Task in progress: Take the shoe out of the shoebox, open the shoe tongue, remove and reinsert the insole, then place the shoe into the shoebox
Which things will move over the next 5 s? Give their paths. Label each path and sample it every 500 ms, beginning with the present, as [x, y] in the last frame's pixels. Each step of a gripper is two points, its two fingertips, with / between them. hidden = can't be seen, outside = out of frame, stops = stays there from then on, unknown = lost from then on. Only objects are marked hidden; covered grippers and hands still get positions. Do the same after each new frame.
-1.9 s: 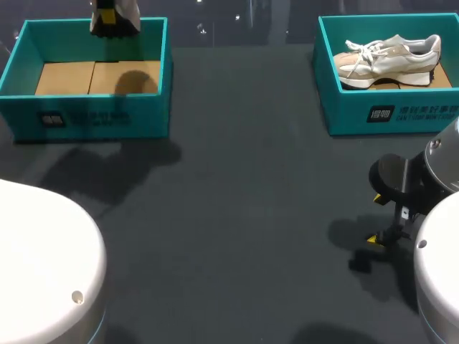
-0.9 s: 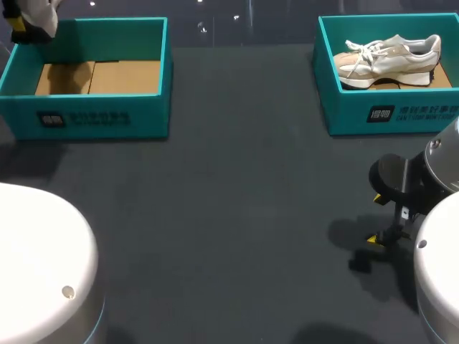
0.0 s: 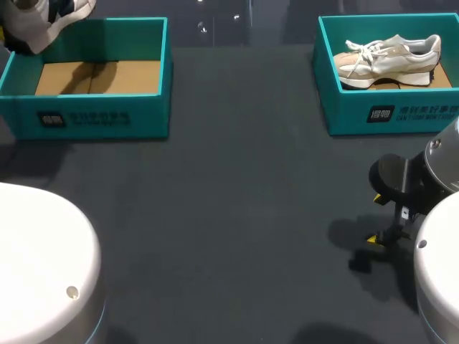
white and black sneaker: [44, 16] [62, 19] [71, 32] [79, 45] [80, 61] [83, 72] [88, 79] [93, 86] [94, 87] stops
robot's left gripper: [7, 36]/[1, 38] [10, 35]/[3, 36] [10, 40]/[3, 40] [18, 50]/[12, 49] [18, 65]/[12, 64] [23, 75]/[17, 73] [33, 84]/[27, 83] [38, 91]/[32, 90] [43, 97]/[37, 95] [46, 101]/[37, 99] [58, 95]/[29, 90]

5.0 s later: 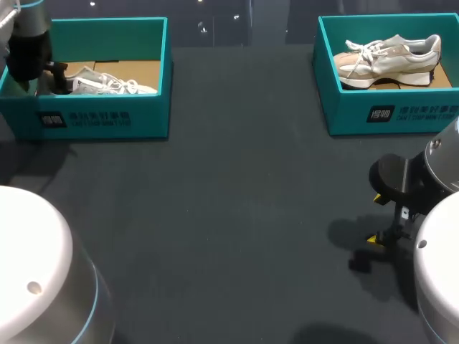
robot's left gripper: [58, 95]/[29, 90] [55, 75]/[19, 72] [29, 55]/outside [20, 51]/outside stops
robot's right gripper: [372, 242]/[378, 206] [372, 242]/[378, 206] [372, 242]/[378, 206] [372, 242]/[378, 206] [379, 199]/[397, 171] [399, 125]/[428, 107] [401, 113]/[430, 96] [422, 76]/[457, 67] [415, 42]/[450, 37] [412, 34]/[448, 28] [420, 31]/[455, 26]

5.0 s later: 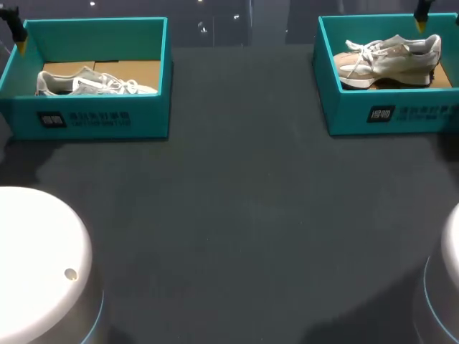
white and beige sneaker: [387, 63] [387, 63] [387, 63] [387, 63] [387, 63] [387, 63] [385, 60] [387, 56] [391, 51] [395, 42] [399, 28]
robot's right gripper: [420, 31]/[455, 25] [420, 37]/[454, 33] [419, 39]/[453, 35] [420, 49]/[450, 46] [419, 58]/[446, 55] [420, 63]/[443, 61] [428, 64]/[435, 63] [430, 60]/[436, 60] [438, 55]/[444, 55] [445, 45]/[451, 44] [451, 28]/[457, 27]

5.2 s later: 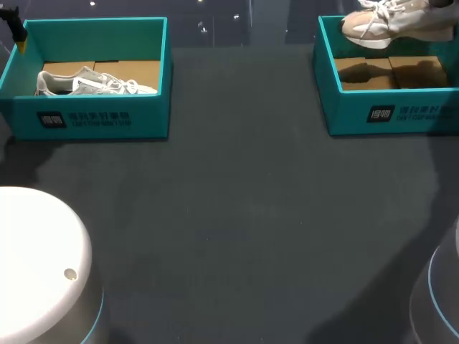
white and beige sneaker: [400, 20] [395, 12] [390, 5] [373, 6] [336, 21] [301, 77] [271, 142] [253, 181] [247, 201] [244, 219] [241, 233]
robot's right gripper: [456, 16]/outside outside outside outside [414, 6]/[423, 3] [381, 63]/[390, 61] [349, 128]/[357, 126] [326, 166]/[334, 165] [315, 195]/[323, 194] [311, 217]/[318, 216] [308, 225]/[316, 225]

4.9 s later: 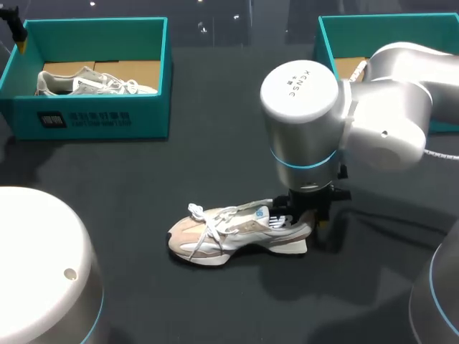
robot's right gripper: [309, 225]/[316, 224] [306, 228]/[313, 227] [301, 228]/[313, 227] [282, 209]/[323, 207] [293, 177]/[332, 166] [328, 171]/[352, 148] [372, 192]/[371, 159] [393, 200]/[378, 161] [398, 207]/[387, 168] [395, 214]/[385, 176] [391, 226]/[383, 189]

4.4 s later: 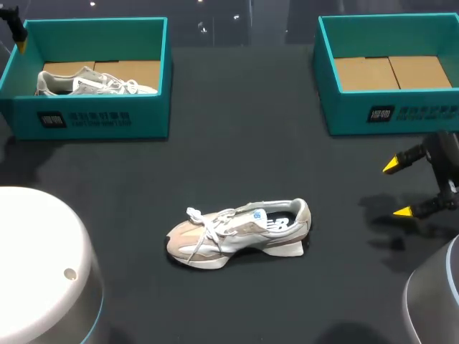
robot's right gripper: [396, 215]/[386, 177] [391, 223]/[383, 185] [385, 233]/[376, 197] [384, 234]/[375, 199] [384, 232]/[375, 197] [367, 235]/[360, 201] [344, 240]/[340, 206] [320, 239]/[317, 206] [305, 244]/[302, 210] [297, 247]/[295, 212] [290, 247]/[287, 212]

